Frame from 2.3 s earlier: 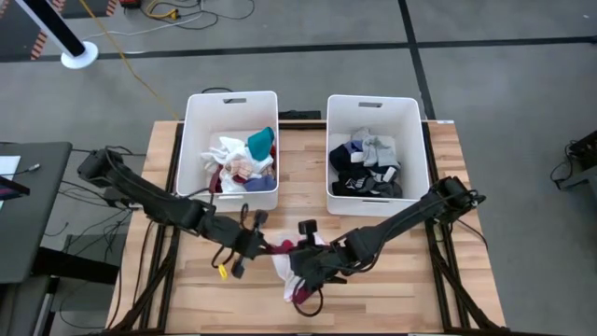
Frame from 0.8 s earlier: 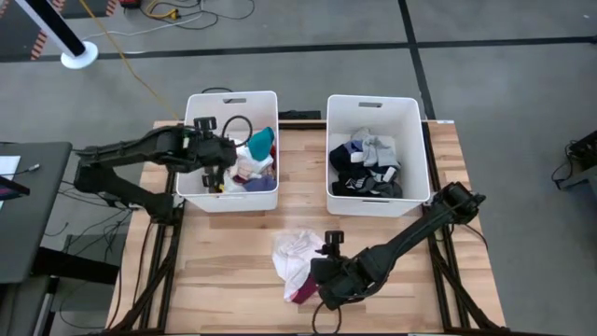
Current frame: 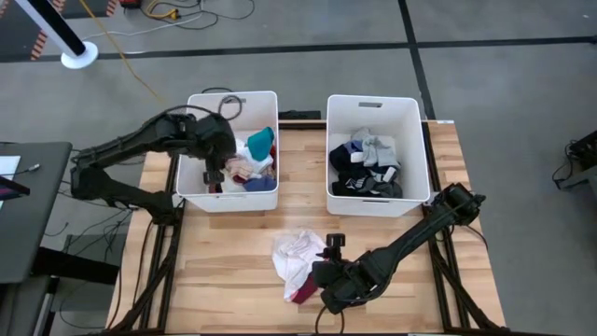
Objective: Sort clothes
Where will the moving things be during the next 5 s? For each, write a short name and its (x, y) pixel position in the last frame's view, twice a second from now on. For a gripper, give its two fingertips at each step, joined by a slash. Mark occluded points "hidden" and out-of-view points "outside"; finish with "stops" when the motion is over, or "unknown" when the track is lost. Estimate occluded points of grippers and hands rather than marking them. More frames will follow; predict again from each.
robot's left gripper: (226, 149)/(227, 160) (224, 143)/(225, 158) (238, 201)/(232, 215) (252, 248)/(242, 261) (276, 255)/(269, 268) (289, 244)/(285, 256) (291, 244)/(288, 257) (292, 249)/(290, 256) (290, 255)/(290, 255) (291, 253)/(291, 253) (291, 249)/(291, 249)
robot's right gripper: (316, 266)/(317, 253) (315, 264)/(316, 250) (317, 263)/(318, 250) (318, 263)/(319, 250) (321, 268)/(322, 254) (323, 271)/(323, 258) (326, 271)/(327, 258) (327, 270)/(328, 257) (323, 273)/(324, 260) (320, 270)/(322, 256) (313, 268)/(316, 255)

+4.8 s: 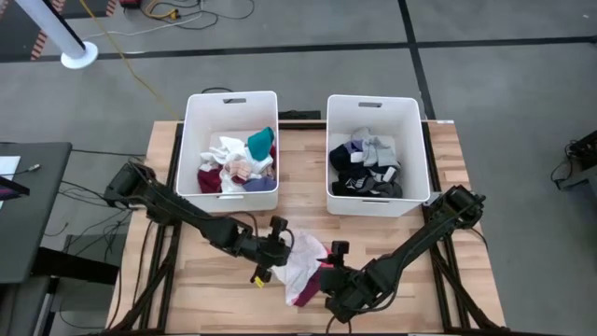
pale pink garment: (298, 266) (295, 264) (289, 264) (278, 253) (266, 225) (258, 195) (250, 165) (247, 150) (250, 155) stops
maroon sock with pink heel: (309, 287) (303, 285) (301, 283) (302, 281) stops
robot's left gripper: (292, 250)/(292, 250) (288, 249)/(288, 249) (288, 260)/(288, 260) (269, 239)/(268, 244) (230, 239)/(226, 252) (232, 252)/(228, 264) (243, 255)/(240, 266) (244, 253)/(241, 265) (246, 254)/(243, 266) (254, 252)/(250, 264) (264, 266)/(259, 278)
robot's right gripper: (316, 271)/(317, 258) (307, 261)/(310, 248) (288, 252)/(291, 238) (279, 244)/(279, 243) (254, 202)/(254, 202) (244, 126)/(244, 126) (237, 112)/(237, 112) (249, 132)/(250, 129) (263, 157)/(265, 145) (266, 169)/(265, 153) (294, 212)/(287, 194)

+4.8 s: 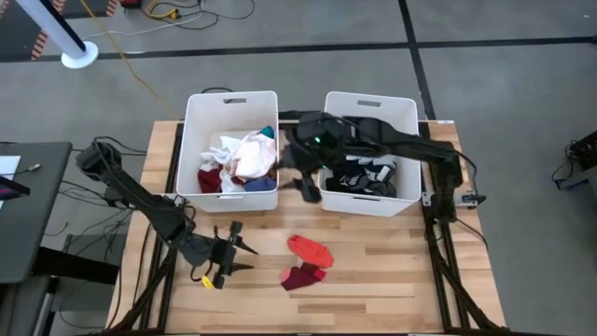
maroon sock with pink heel: (303, 276) (303, 276) (303, 276) (304, 276) (305, 277) (306, 275) (302, 273) (290, 262) (276, 235) (257, 190) (242, 180)
robot's left gripper: (258, 255)/(254, 267) (275, 272)/(270, 282) (287, 274)/(281, 285) (287, 274)/(281, 284) (294, 277)/(290, 285) (291, 277)/(291, 277) (288, 272)/(288, 272) (281, 260)/(280, 260) (265, 232)/(265, 233) (245, 189)/(245, 190) (217, 152)/(217, 152)
robot's right gripper: (278, 188)/(273, 169) (315, 240)/(306, 221) (331, 263)/(324, 243) (343, 277)/(337, 256) (345, 284)/(341, 263) (341, 289)/(340, 270) (333, 293)/(333, 275) (327, 284)/(328, 267) (324, 269)/(327, 253) (321, 266)/(325, 251) (319, 264)/(323, 249)

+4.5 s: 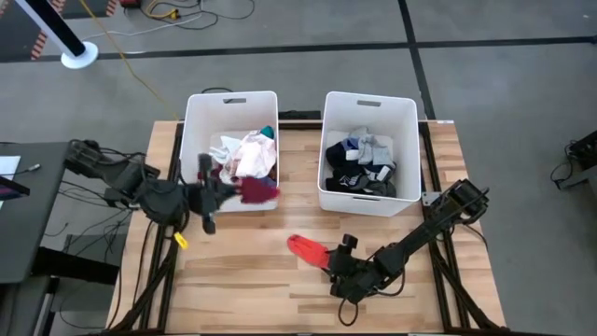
maroon sock with pink heel: (257, 190) (242, 180) (227, 169) (216, 165) (212, 170) (209, 175) stops
bright coral sock: (310, 251) (310, 251) (310, 251) (308, 251) (305, 250) (301, 249) (302, 260) (304, 256) (299, 232) (287, 193) (268, 153)
robot's left gripper: (245, 189)/(245, 190) (217, 152)/(217, 152) (207, 150)/(207, 151) (211, 156)/(212, 158) (219, 146)/(221, 158) (211, 148)/(211, 163) (216, 178)/(212, 193) (220, 195)/(215, 209) (211, 209)/(204, 222) (204, 213)/(197, 226) (201, 216)/(193, 229)
robot's right gripper: (321, 266)/(325, 251) (319, 264)/(323, 249) (318, 262)/(323, 247) (317, 263)/(323, 248) (314, 266)/(320, 252) (318, 262)/(318, 261) (315, 270)/(315, 269) (316, 265)/(316, 264) (313, 234)/(313, 234) (297, 198)/(297, 198) (276, 158)/(276, 157)

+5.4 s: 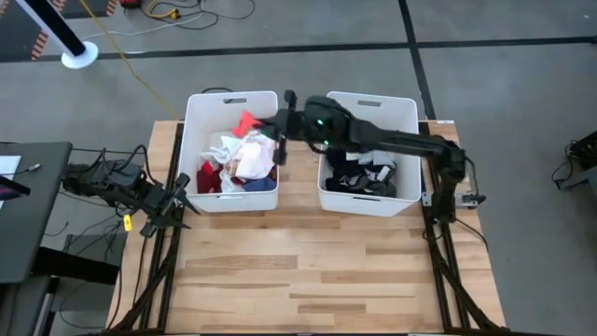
bright coral sock: (246, 124) (231, 105) (237, 116) (255, 138) stops
robot's left gripper: (201, 216)/(193, 229) (201, 216)/(193, 228) (201, 216)/(193, 228) (203, 211)/(195, 225) (200, 207)/(192, 221) (194, 217)/(185, 230) (185, 205)/(177, 219) (191, 219)/(180, 231) (205, 233)/(194, 244) (187, 249)/(172, 258) (199, 266)/(185, 274)
robot's right gripper: (253, 126)/(253, 125) (238, 106)/(238, 105) (241, 114)/(242, 111) (242, 127)/(247, 110) (269, 150)/(269, 128) (321, 207)/(312, 184) (351, 232)/(342, 207) (369, 266)/(357, 244) (369, 275)/(357, 255) (379, 293)/(364, 272) (371, 295)/(357, 276)

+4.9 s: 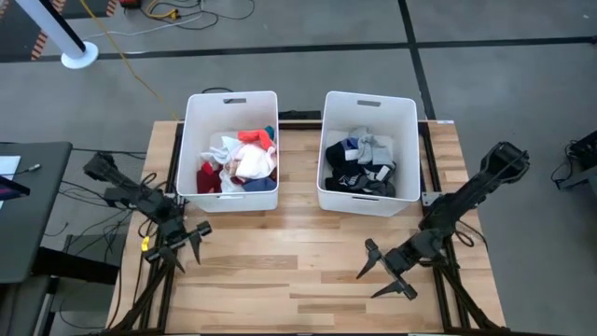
robot's left gripper: (199, 265)/(186, 273) (209, 262)/(197, 271) (214, 259)/(205, 267) (216, 257)/(207, 265) (222, 250)/(215, 258) (229, 235)/(225, 244) stops
robot's right gripper: (370, 299)/(356, 279) (374, 274)/(362, 256) (363, 264)/(355, 246) (356, 252)/(350, 235) (362, 260)/(354, 243) (375, 267)/(364, 250) (385, 261)/(373, 243) (389, 252)/(378, 233) stops

